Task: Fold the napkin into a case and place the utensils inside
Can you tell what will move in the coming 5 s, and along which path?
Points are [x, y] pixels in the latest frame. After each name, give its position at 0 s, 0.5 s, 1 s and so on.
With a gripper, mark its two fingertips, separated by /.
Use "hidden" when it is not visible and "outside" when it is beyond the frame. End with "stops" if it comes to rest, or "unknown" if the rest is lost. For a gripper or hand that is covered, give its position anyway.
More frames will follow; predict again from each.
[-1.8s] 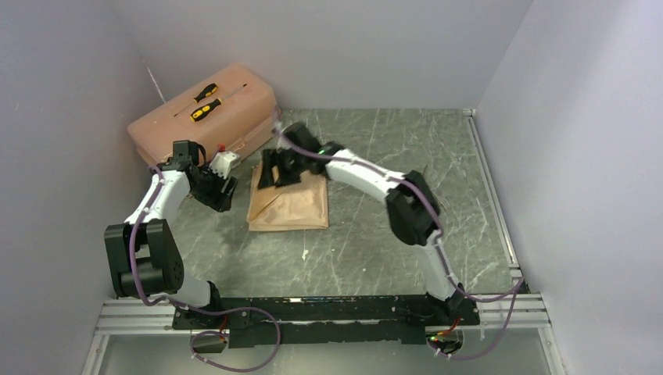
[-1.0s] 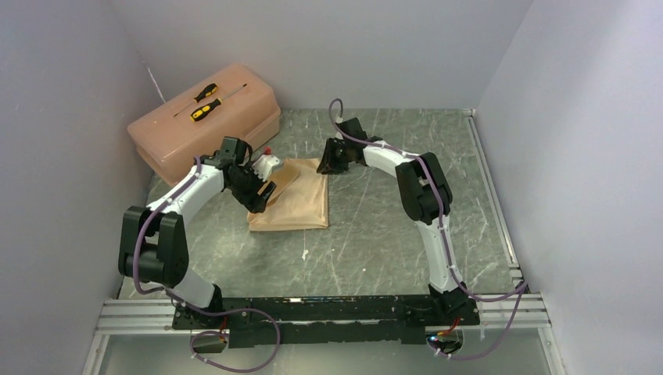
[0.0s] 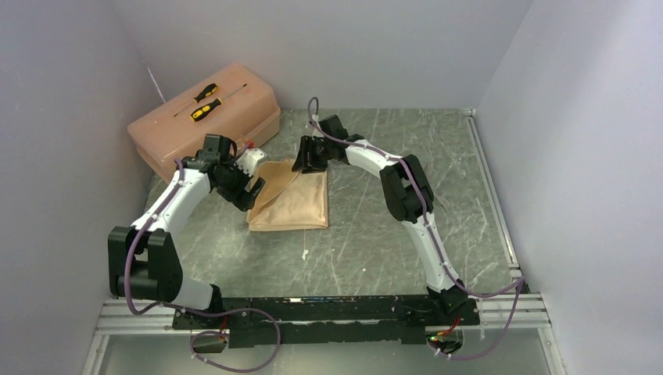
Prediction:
robot's left gripper: [234, 191]/[253, 206] [231, 188]/[251, 205] [229, 193]/[249, 209] [234, 197]/[253, 213] [236, 199]/[254, 215] [237, 201]/[254, 218] [237, 203]/[253, 220] [238, 204]/[254, 221] [239, 203]/[255, 221] [239, 203]/[255, 221] [235, 189]/[254, 208]
robot's right gripper: [293, 171]/[302, 173] [289, 176]/[292, 176] [301, 187]/[301, 187] [311, 208]/[311, 208] [319, 210]/[319, 210] [319, 217]/[320, 217] [319, 218]/[326, 220] [316, 158]/[322, 160] [321, 168]/[323, 168] [321, 163]/[326, 165] [312, 164]/[323, 164]

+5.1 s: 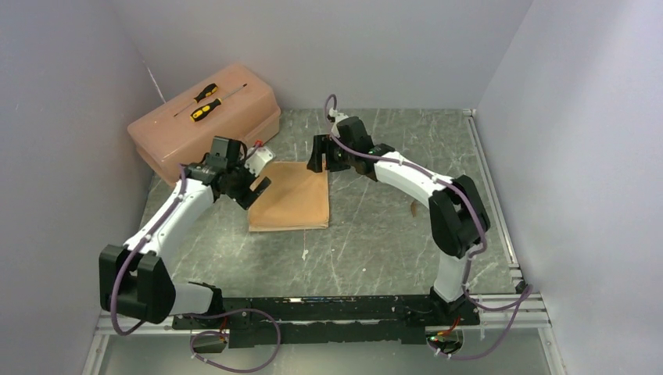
robot's left gripper: [233, 180]/[253, 200] [227, 169]/[250, 190] [240, 186]/[257, 208] [237, 193]/[251, 215] [238, 203]/[248, 226] [254, 212]/[255, 239] [259, 214]/[256, 240] [261, 218]/[260, 228] [260, 222]/[260, 223] [260, 221]/[260, 221] [261, 205]/[261, 205]
robot's right gripper: [309, 166]/[327, 164] [325, 172]/[350, 160] [313, 223]/[324, 195] [319, 239]/[323, 215] [317, 231]/[320, 217] [317, 226]/[319, 218] [317, 224]/[318, 222] [320, 230]/[323, 220] [317, 230]/[321, 219] [319, 225]/[319, 224] [319, 216]/[319, 216]

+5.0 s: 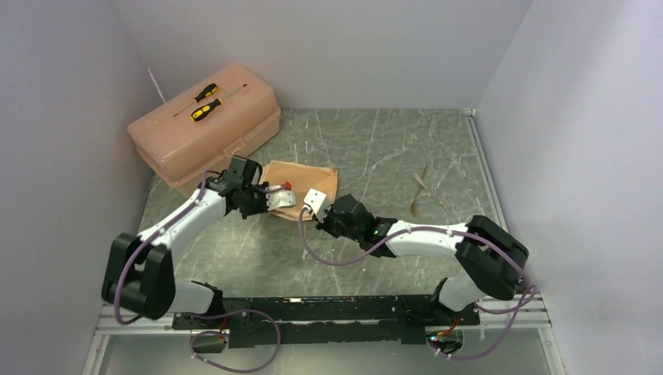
tan cloth napkin: [299, 191] [306, 242] [304, 253] [304, 219] stops
robot's left gripper: [261, 208]/[261, 208] [269, 226]/[269, 226] [279, 226]/[279, 226] [289, 180]/[291, 182] [282, 162]/[293, 171] [267, 164]/[281, 175] [265, 195]/[275, 204] [272, 186]/[282, 196] [274, 180]/[283, 190] [278, 175]/[286, 181] [273, 173]/[291, 185]
robot's right gripper: [320, 218]/[320, 218] [325, 257]/[325, 256] [344, 224]/[344, 224] [340, 194]/[344, 192] [344, 175]/[356, 173] [335, 203]/[346, 202] [337, 203]/[346, 203] [344, 193]/[351, 193] [343, 193]/[351, 193] [342, 195]/[350, 195] [342, 186]/[356, 185]

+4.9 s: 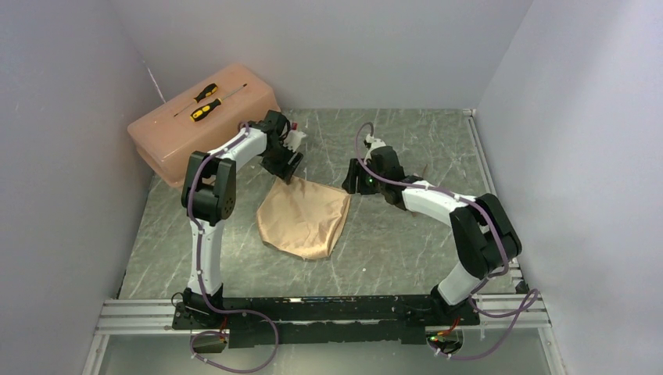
robot's left gripper: [275, 174]/[289, 184] [270, 162]/[289, 174] [258, 148]/[279, 163] [265, 183]/[284, 196] [273, 191]/[291, 206] [274, 196]/[290, 211] [288, 208]/[302, 227] [285, 198]/[299, 216] [291, 179]/[305, 194] [284, 178]/[300, 194] [287, 172]/[303, 188]
robot's right gripper: [343, 186]/[357, 185] [340, 184]/[365, 183] [340, 183]/[363, 183] [333, 196]/[347, 197] [336, 199]/[346, 200] [345, 197]/[345, 197] [346, 194]/[351, 195] [342, 188]/[359, 188] [337, 235]/[350, 219] [328, 258]/[333, 229] [322, 257]/[325, 228]

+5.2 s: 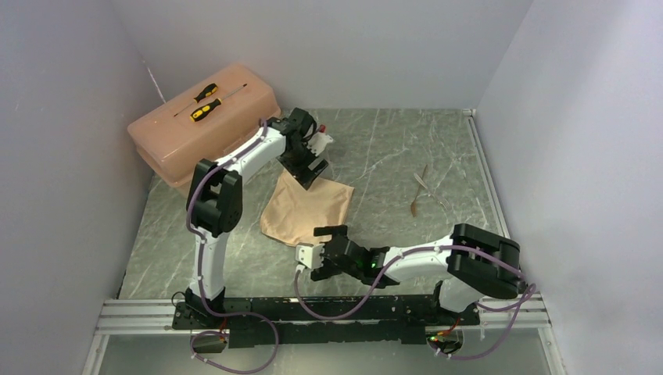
robot's left gripper: [293, 172]/[309, 189] [306, 190]/[320, 208] [305, 197]/[318, 216] [304, 196]/[317, 215] [304, 195]/[317, 214] [304, 195]/[317, 214] [304, 195]/[316, 214] [304, 196]/[316, 214] [304, 195]/[316, 214] [300, 193]/[313, 211] [297, 192]/[311, 210]
robot's right gripper: [322, 257]/[325, 228] [328, 260]/[330, 232] [322, 249]/[322, 236] [324, 236]/[324, 236] [327, 226]/[327, 225] [327, 218]/[327, 218] [324, 222]/[324, 221] [319, 223]/[319, 223] [323, 220]/[323, 220] [318, 216]/[318, 216] [318, 217]/[318, 217]

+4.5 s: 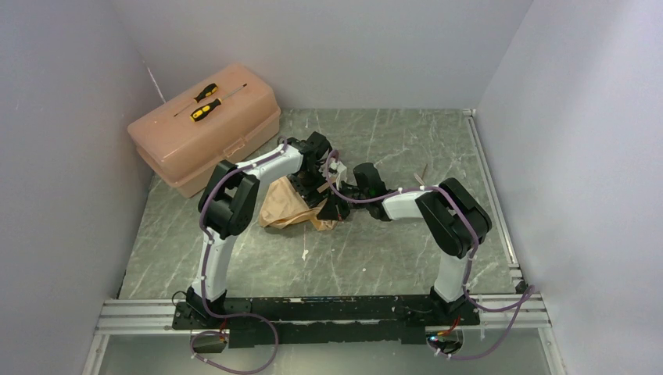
robot's left gripper: [300, 192]/[313, 211] [297, 192]/[310, 210] [289, 189]/[303, 208] [294, 168]/[310, 187] [292, 205]/[301, 229] [286, 189]/[292, 215] [270, 170]/[278, 196] [272, 173]/[280, 197] [267, 177]/[279, 200] [269, 182]/[281, 205] [277, 170]/[292, 193]
robot's right gripper: [318, 217]/[318, 216] [317, 218]/[317, 218] [314, 217]/[314, 217] [327, 220]/[327, 220] [327, 220]/[327, 220] [327, 219]/[327, 219] [327, 219]/[327, 219] [325, 216]/[328, 218] [321, 200]/[331, 201] [330, 187]/[347, 183] [334, 187]/[357, 182]

